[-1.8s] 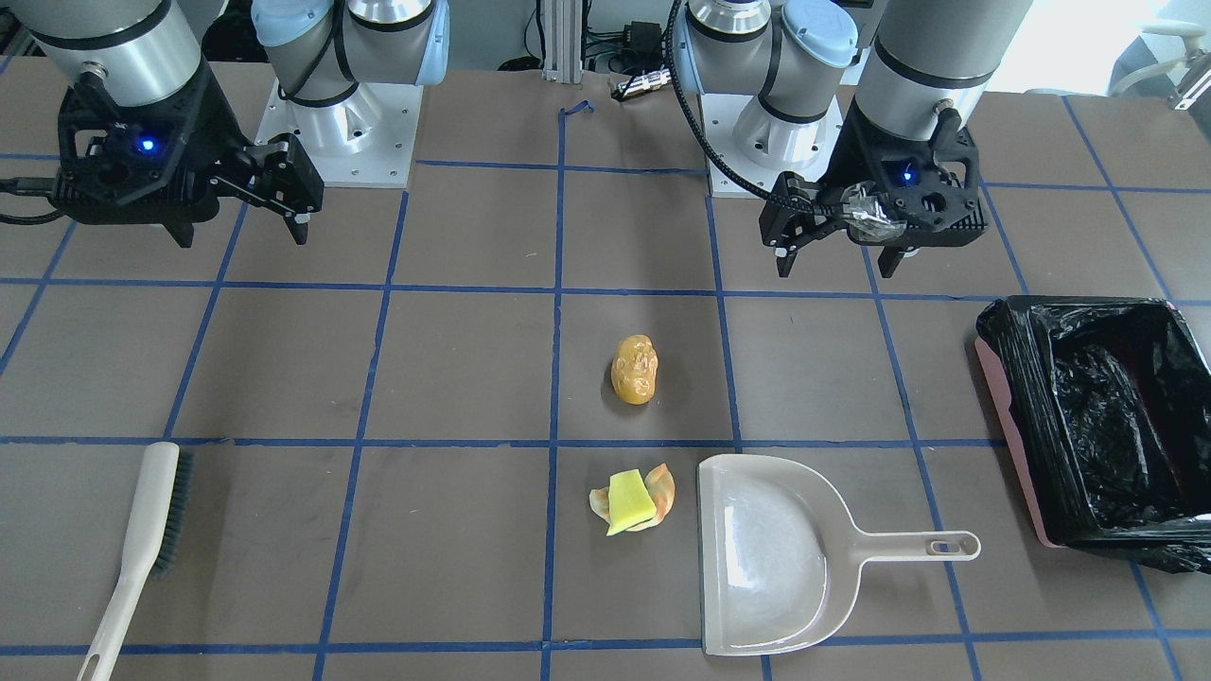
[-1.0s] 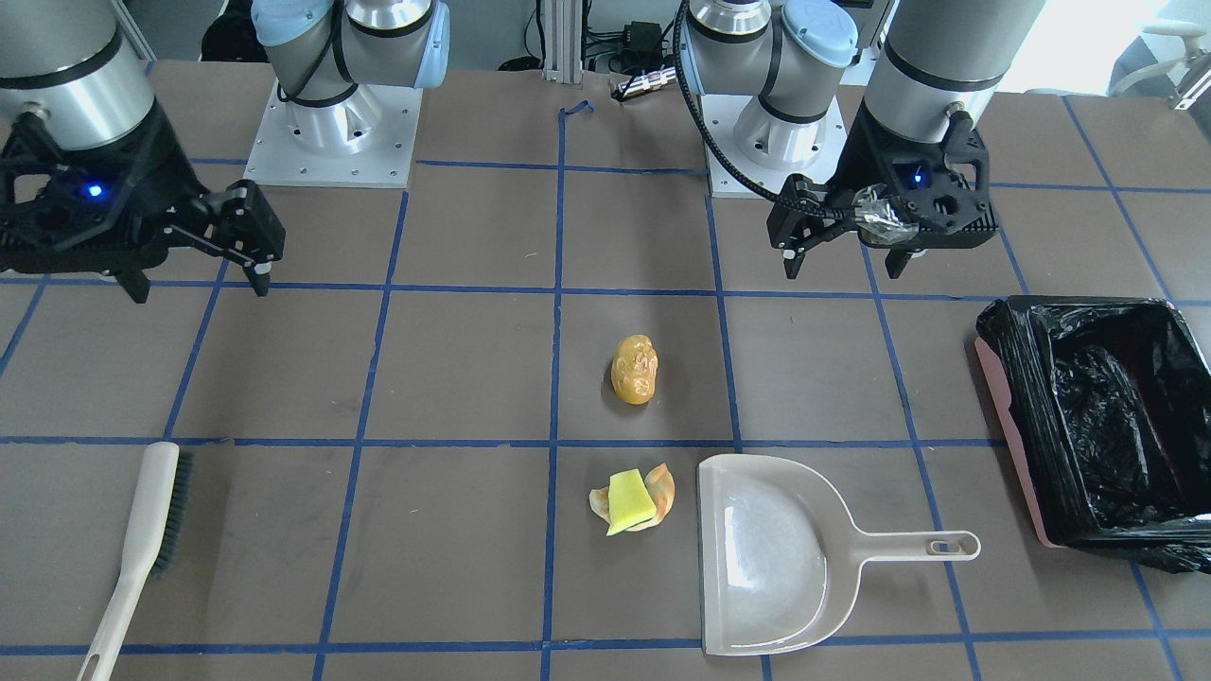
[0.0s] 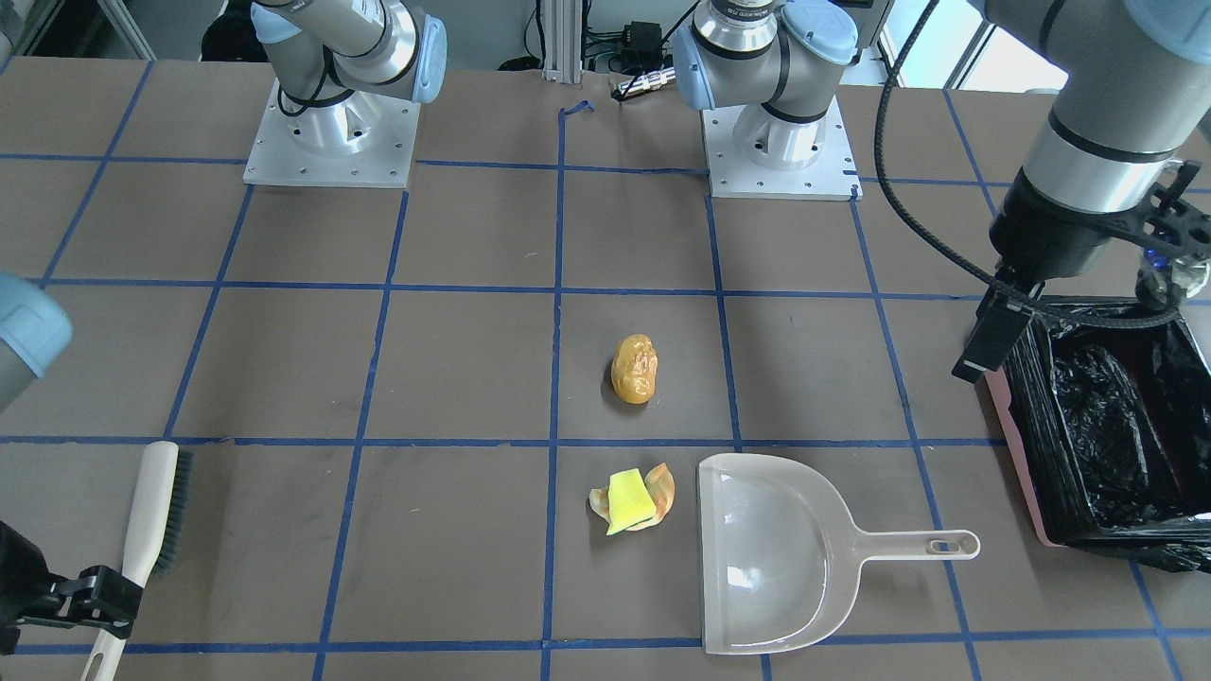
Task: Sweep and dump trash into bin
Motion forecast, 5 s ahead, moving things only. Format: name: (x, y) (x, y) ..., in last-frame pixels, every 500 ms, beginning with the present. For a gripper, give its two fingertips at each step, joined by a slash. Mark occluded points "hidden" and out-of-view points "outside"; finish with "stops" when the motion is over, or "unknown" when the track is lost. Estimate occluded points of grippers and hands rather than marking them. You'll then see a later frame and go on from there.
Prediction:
white hand brush: (138, 554) (139, 554) (139, 554) (140, 554) (132, 559) (124, 564) (118, 567) stops
beige dustpan: (799, 552) (799, 552) (799, 552) (799, 552) (799, 552) (799, 552) (800, 552) (812, 551) (823, 551) (815, 534) (796, 509)
robot's left gripper: (988, 318)/(961, 378) (969, 350)/(989, 423) (964, 434)/(995, 498) (951, 496)/(988, 567) (899, 504)/(932, 578) (900, 509)/(929, 583) (895, 514)/(921, 583) (904, 541)/(915, 573) (930, 543)/(937, 571) (926, 514)/(931, 541) (904, 498)/(907, 525)
robot's right gripper: (125, 627)/(19, 640) (160, 659)/(62, 679) (168, 651)/(83, 677) (158, 643)/(82, 667) (148, 648)/(104, 662) (126, 655)/(118, 658) (133, 654)/(126, 657) (142, 653)/(124, 659) (144, 650)/(108, 664) (130, 650)/(83, 666) (129, 653)/(100, 663)

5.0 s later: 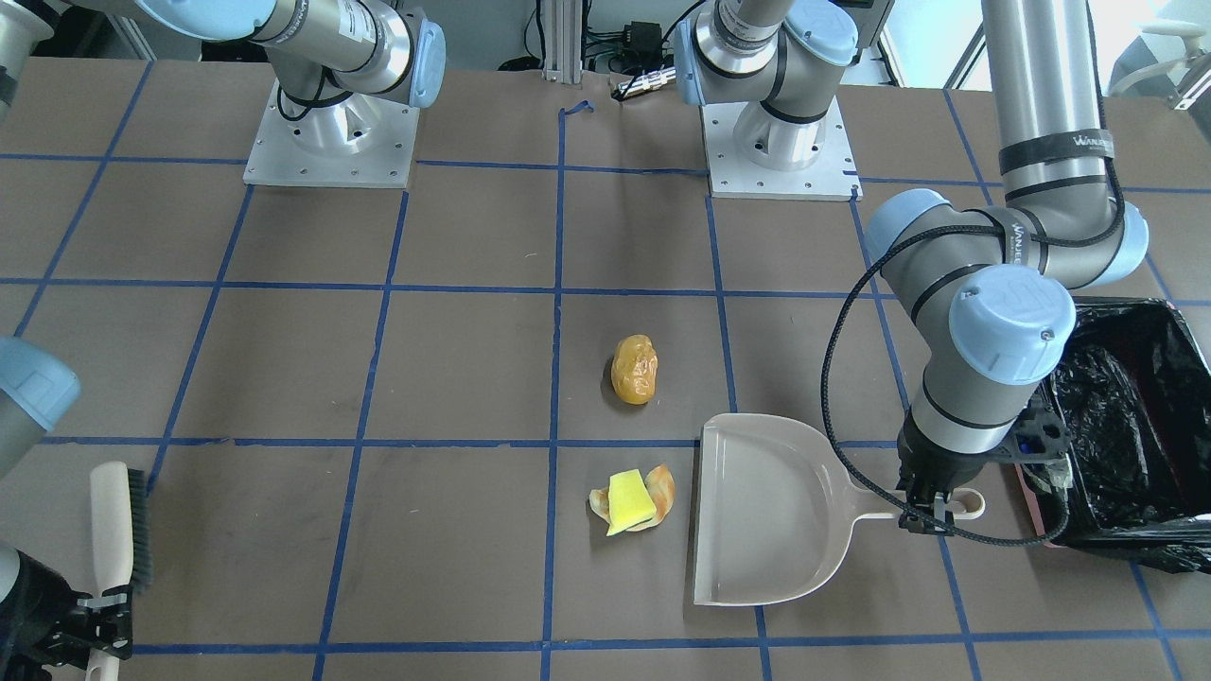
white hand brush: (114, 567) (115, 561) (215, 553) (376, 544) (489, 540) (526, 544) (563, 547) (611, 550) (652, 549) (650, 536) (615, 487)
beige dustpan: (797, 509) (784, 501) (779, 498) (777, 498) (774, 498) (769, 499) (764, 501) (763, 501) (763, 501) (763, 501) (767, 486)
yellow sponge piece: (630, 501) (630, 501) (630, 501) (630, 501) (632, 502) (637, 503) (641, 505) (676, 514) (719, 526) (730, 527) (738, 512)
curved croissant piece: (636, 499) (636, 499) (636, 499) (636, 499) (638, 499) (643, 499) (649, 499) (686, 509) (734, 524) (748, 530) (759, 519)
robot's left gripper: (904, 498)/(907, 525) (883, 491)/(885, 517) (877, 482)/(880, 508) (877, 469)/(882, 495) (873, 467)/(880, 492) (864, 468)/(872, 493) stops
robot's right gripper: (128, 653)/(100, 663) (117, 656)/(90, 665) (170, 638)/(142, 642) (370, 610)/(345, 607) (484, 618)/(462, 610) (525, 615)/(504, 608) (553, 615)/(531, 610) (597, 621)/(575, 614) (654, 620)/(632, 613) (669, 609)/(646, 602) (585, 561)/(562, 553)

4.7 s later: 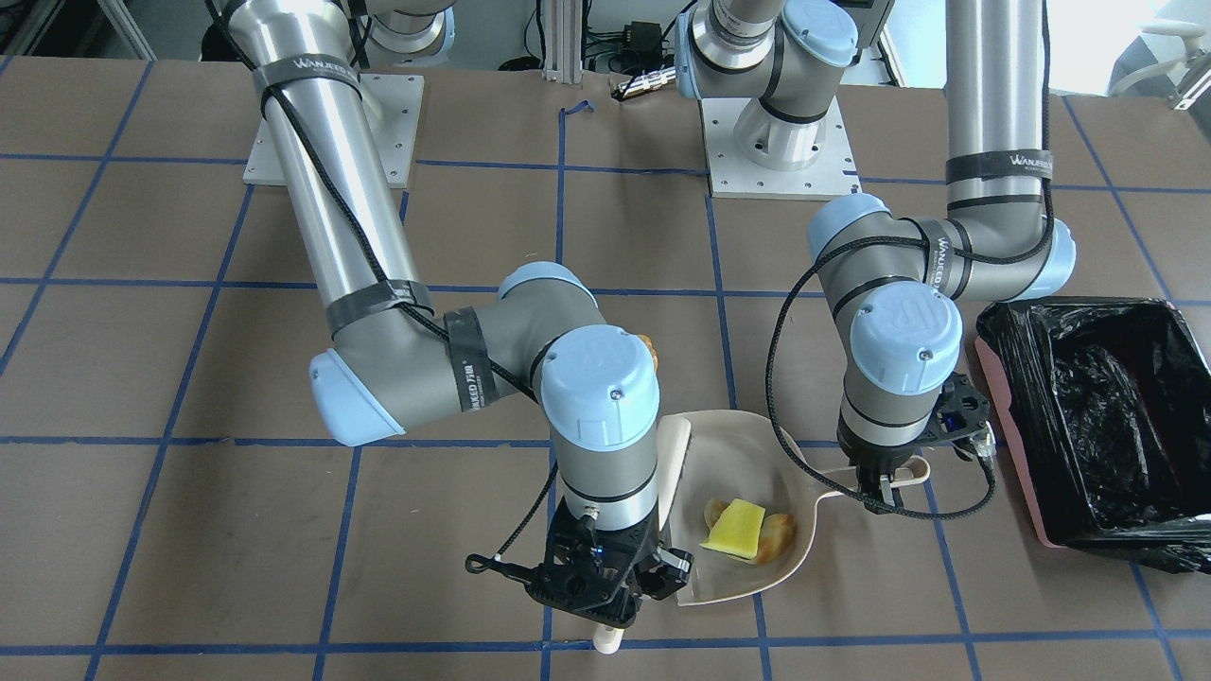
white hand brush: (649, 530) (589, 455) (530, 380) (530, 362) (547, 361) (564, 359) (596, 371) (614, 388) (644, 412) (689, 419) (670, 417)
beige dustpan: (763, 501) (770, 474) (778, 447) (775, 423) (769, 401) (763, 378) (756, 380) stops
brown potato: (634, 369) (634, 369) (634, 369) (634, 369) (634, 369) (634, 369) (641, 372) (656, 383) (686, 401) (724, 403) (714, 401)
yellow sponge piece: (734, 528) (742, 501) (749, 473) (747, 449) (741, 425) (736, 401) (729, 403) (729, 406) (735, 410) (757, 419) (749, 415)
curved croissant piece: (755, 533) (762, 508) (769, 482) (766, 458) (760, 434) (755, 411) (748, 412) (748, 415) (752, 419) (761, 425) (761, 427)
robot's left gripper: (858, 470)/(866, 496) (854, 469)/(861, 494) (872, 442)/(877, 467) (879, 394)/(881, 416) (868, 363)/(871, 383) (851, 356)/(856, 377) stops
robot's right gripper: (639, 597)/(616, 591) (550, 519)/(527, 512) (503, 433)/(483, 426) (501, 405)/(483, 398) (529, 405)/(511, 398) (548, 416)/(531, 409) (584, 429)/(566, 423) (597, 443)/(579, 437) (638, 472)/(618, 467) (686, 479)/(666, 475) (679, 476)/(658, 472)

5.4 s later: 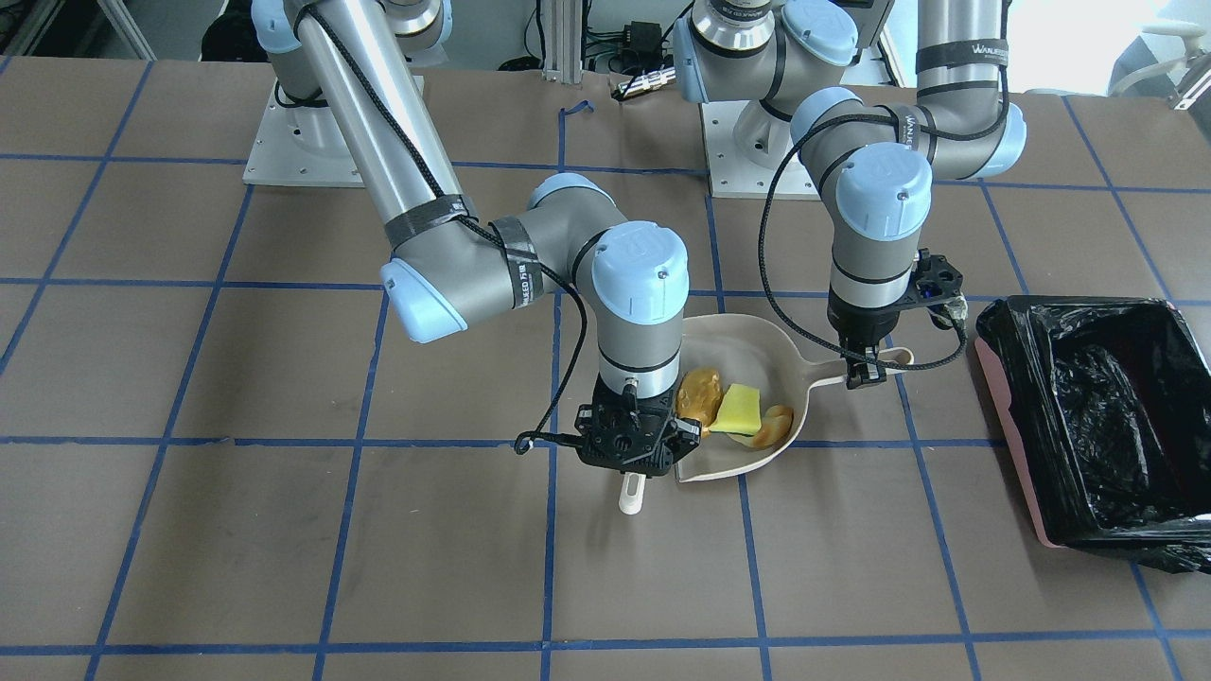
white hand brush: (643, 414) (620, 412) (596, 410) (557, 411) (492, 422) (357, 468) (222, 514) (134, 547) (137, 552) stops
beige dustpan: (759, 392) (750, 394) (741, 396) (731, 394) (727, 391) (776, 403) (825, 416) (891, 419) (991, 406) (1091, 394) (1137, 382)
brown potato: (698, 399) (688, 401) (677, 402) (667, 400) (665, 395) (719, 405) (772, 415) (844, 416) (949, 399) (1054, 383) (1098, 371)
yellow sponge piece: (738, 411) (727, 413) (717, 415) (707, 414) (706, 412) (769, 423) (832, 434) (911, 435) (1018, 417) (1126, 400) (1166, 388)
curved croissant piece: (759, 428) (751, 430) (744, 432) (734, 431) (731, 429) (785, 444) (839, 459) (909, 463) (1013, 447) (1117, 430) (1158, 415)
robot's left gripper: (848, 365)/(854, 386) (844, 369)/(850, 390) (833, 373)/(839, 394) (825, 375)/(830, 396) (817, 374)/(823, 396) (833, 388)/(841, 412) (887, 397)/(901, 422) (993, 391)/(1014, 415) (1105, 364)/(1132, 387) (1176, 349)/(1204, 371) outside
robot's right gripper: (651, 469)/(631, 466) (636, 465)/(615, 462) (608, 465)/(588, 462) (583, 464)/(562, 462) (510, 474)/(488, 473) (327, 524)/(302, 523) (159, 600)/(132, 600) (114, 644)/(89, 644) (114, 655)/(88, 655) (120, 659)/(95, 660) (124, 656)/(99, 657)

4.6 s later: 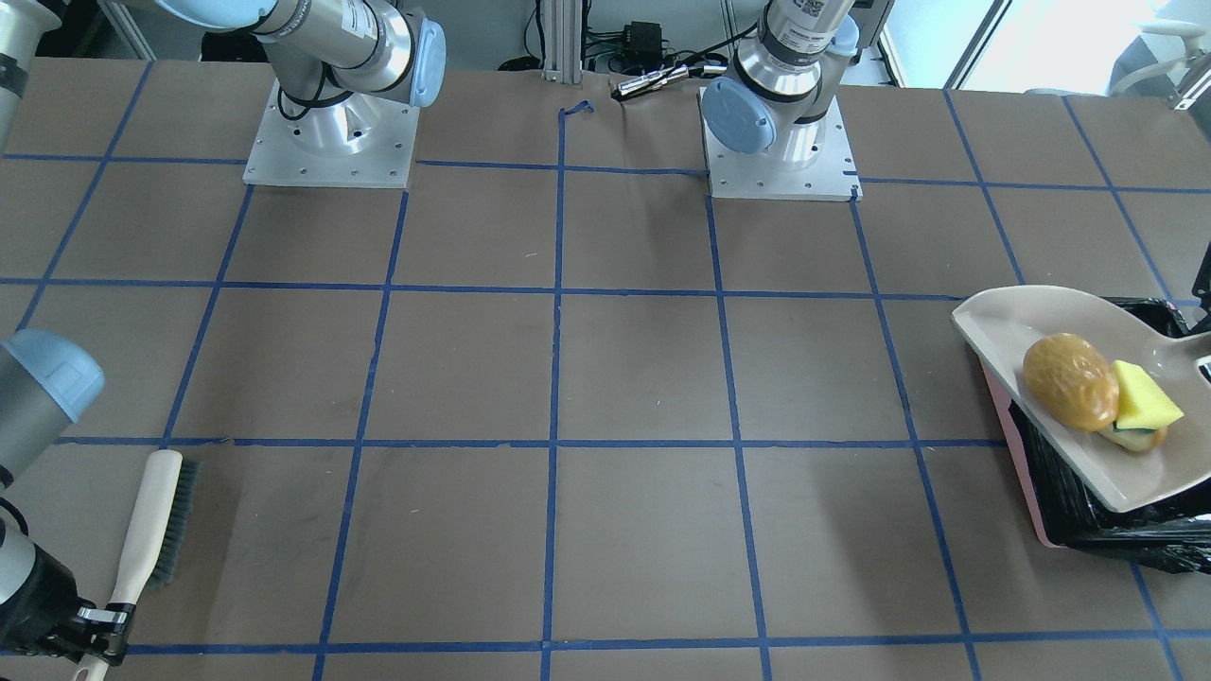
beige dustpan: (1107, 392) (1143, 380) (1178, 369) (1203, 362) (1209, 373) (1209, 402) (1209, 411) (1209, 411) (1200, 415) (1187, 420) (1133, 438)
brown potato: (1071, 380) (1104, 370) (1136, 359) (1159, 353) (1140, 359) (1069, 379) (1059, 394) (1072, 408) stops
yellow sponge piece: (1143, 397) (1170, 386) (1197, 375) (1209, 371) (1208, 382) (1201, 407) (1164, 414) (1114, 413) hidden hidden hidden
curved croissant piece: (1133, 428) (1163, 412) (1193, 397) hidden hidden hidden hidden (1135, 426) hidden hidden hidden
robot's left gripper: (1187, 348)/outside outside outside outside outside outside outside outside outside outside outside
robot's right gripper: (121, 659)/(95, 659) (124, 656)/(100, 656) (143, 652)/(87, 652) (152, 649)/(76, 649) (147, 631)/(59, 632) (139, 530)/(45, 530) (181, 454)/(77, 453) (223, 329)/(116, 330) (289, 236)/(181, 236) (303, 227)/(198, 229) (318, 230)/(217, 234)

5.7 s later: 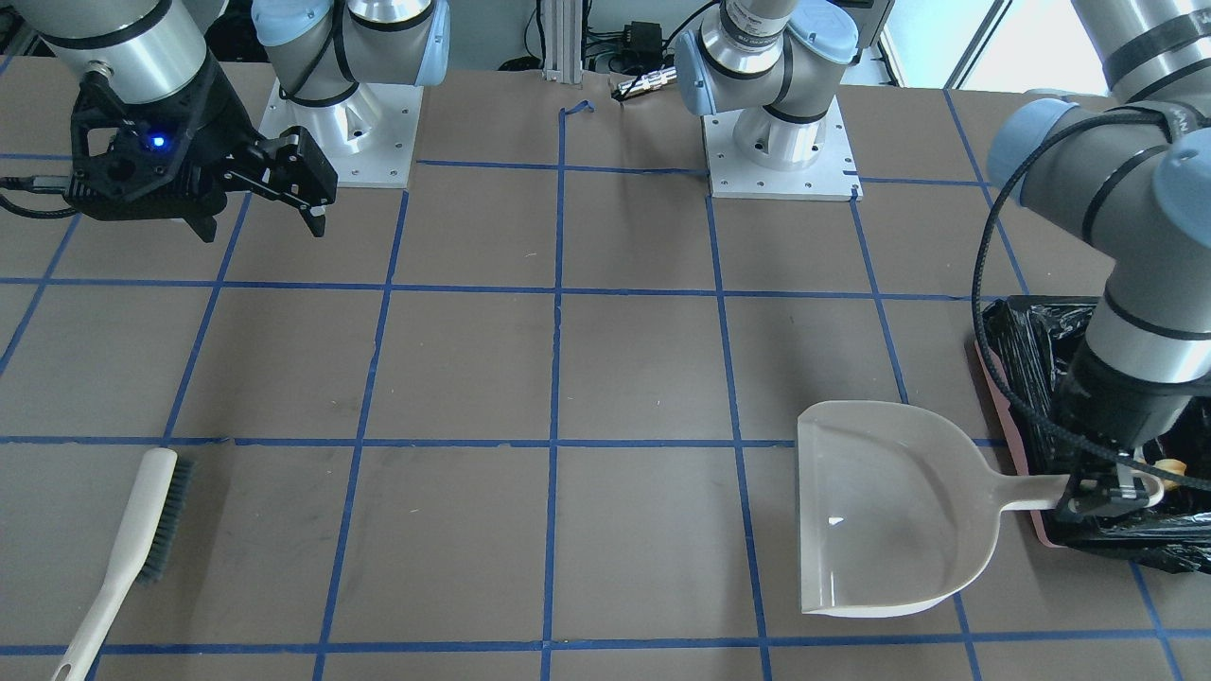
beige dustpan: (923, 505) (862, 533) (804, 560) (797, 558) (790, 557) (787, 552) stops
robot's left gripper: (1057, 490)/(1068, 519) (949, 526)/(958, 555) (911, 534)/(921, 562) (899, 535)/(908, 562) (892, 531)/(901, 558) (889, 528)/(896, 554) (890, 526)/(897, 555) (892, 513)/(904, 569) (927, 500)/(918, 573) (962, 466)/(926, 527) (913, 445)/(848, 486)

